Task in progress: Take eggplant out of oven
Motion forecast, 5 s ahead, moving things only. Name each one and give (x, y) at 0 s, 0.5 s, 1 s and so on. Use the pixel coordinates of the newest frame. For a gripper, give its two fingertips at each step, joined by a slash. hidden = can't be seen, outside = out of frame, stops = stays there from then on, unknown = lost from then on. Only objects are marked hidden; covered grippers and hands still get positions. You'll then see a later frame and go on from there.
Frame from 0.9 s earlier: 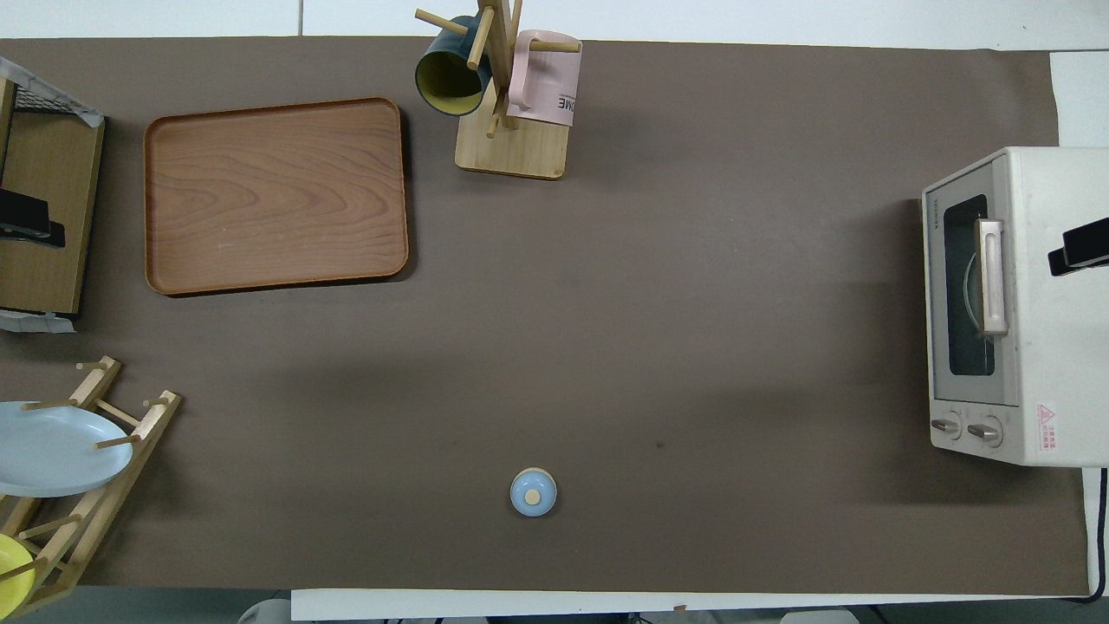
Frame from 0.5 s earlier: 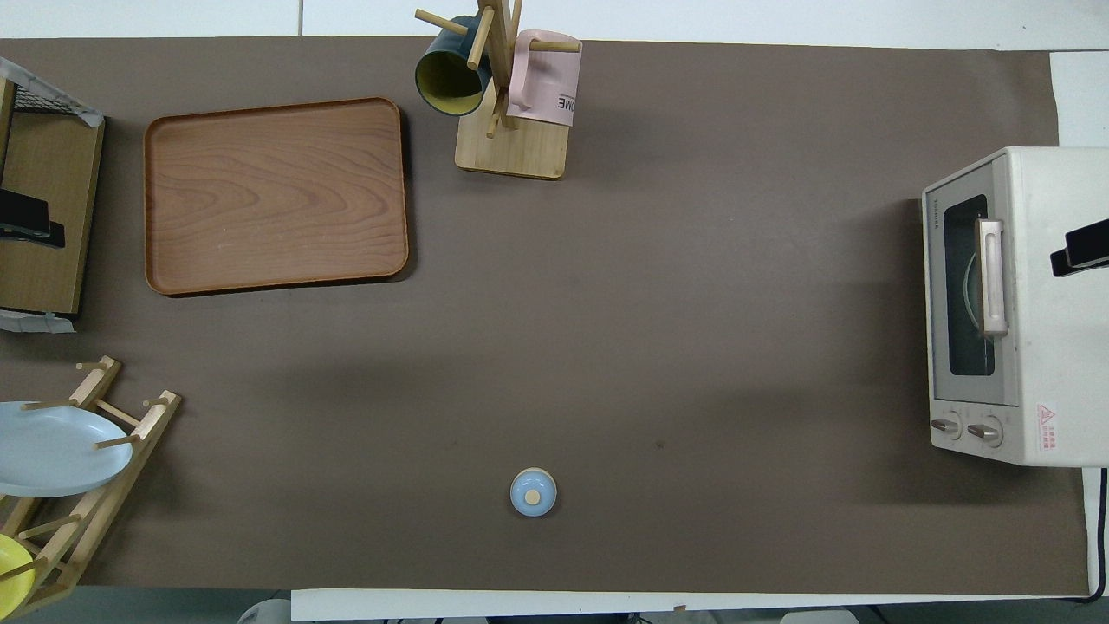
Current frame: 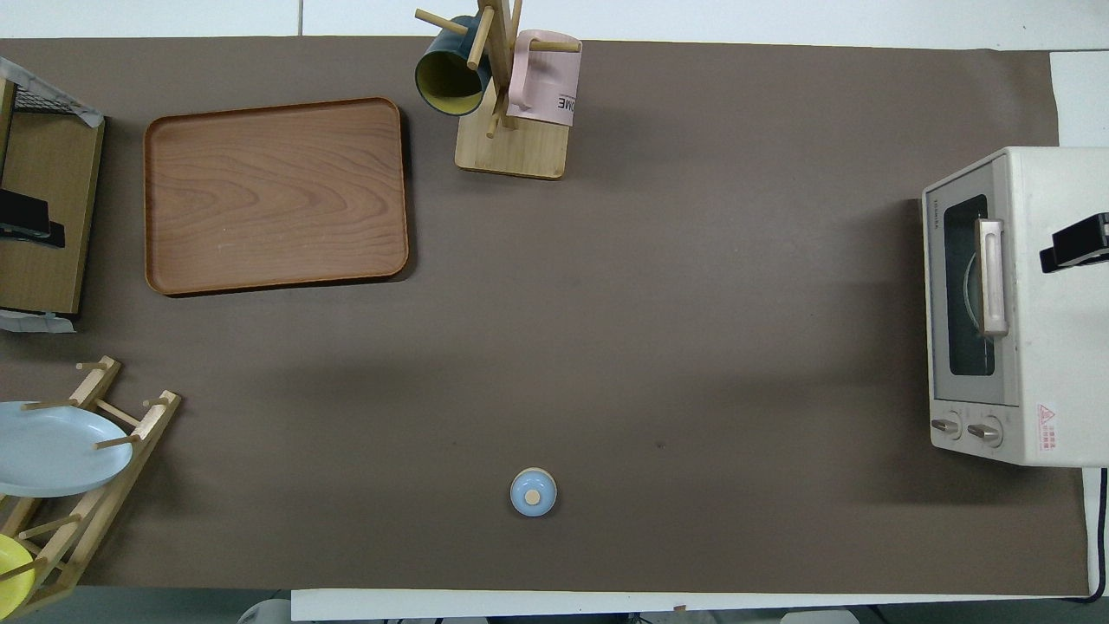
toaster oven door: (969, 283) (969, 283) (965, 283) (900, 288) (875, 295) stops
pale green plate: hidden hidden hidden (973, 296) (955, 296) (955, 296) (955, 296) hidden hidden (593, 310) hidden
robot's left gripper: (50, 235)/outside (50, 235)/outside (50, 235)/outside (50, 235)/outside (50, 235)/outside (50, 235)/outside (50, 235)/outside (50, 235)/outside (50, 235)/outside (50, 235)/outside (135, 256)/(49, 266)
robot's right gripper: (1104, 257)/(1043, 259) (1006, 269)/(1005, 269) (985, 276)/(984, 276) (851, 253)/(850, 253) (803, 252)/(802, 252) (887, 249)/(856, 243) (916, 276)/(875, 271) (902, 280)/(885, 280) (793, 268)/(792, 268) (528, 289)/(526, 289) (499, 270)/(471, 259)

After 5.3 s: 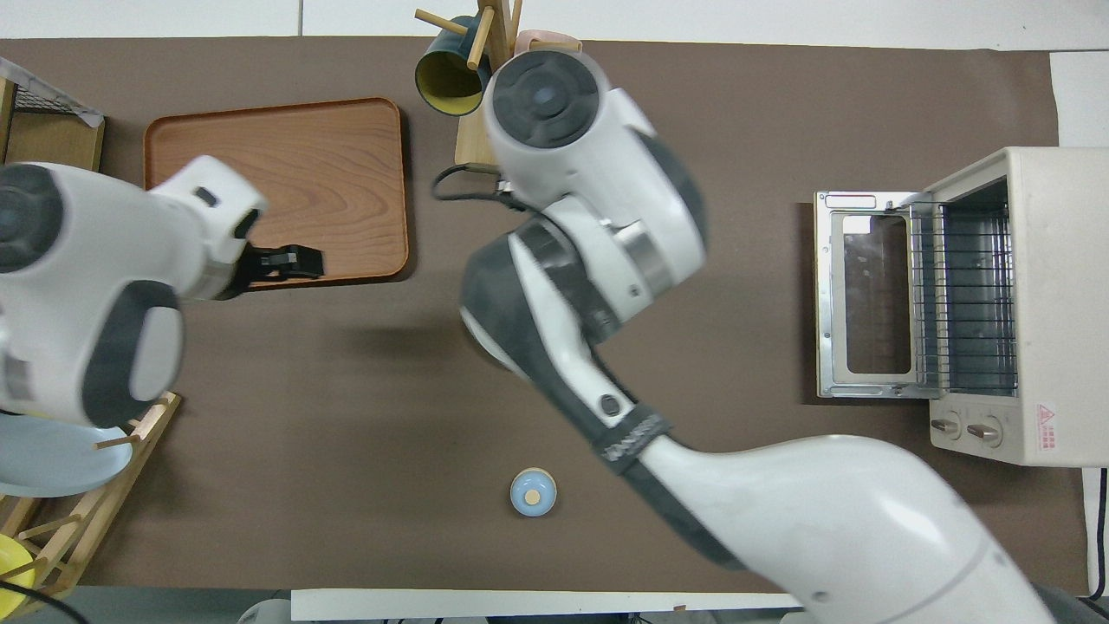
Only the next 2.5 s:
toaster oven door: (875, 295) (875, 295) (876, 295) (892, 293) (952, 283) (968, 283)
dark purple eggplant: hidden (544, 314) (546, 314) (514, 299) (329, 224) (283, 195)
robot's left gripper: (320, 268)/(248, 276) (547, 282)/(487, 295) (543, 285)/(522, 290) (535, 280)/(516, 285) (321, 198)/(301, 203) (278, 168)/(252, 173)
robot's right gripper: (594, 222)/(553, 214) (763, 255)/(760, 255) (794, 274)/(794, 274) (816, 271)/(816, 272) (948, 253)/(945, 254) (1079, 250)/(1011, 253)

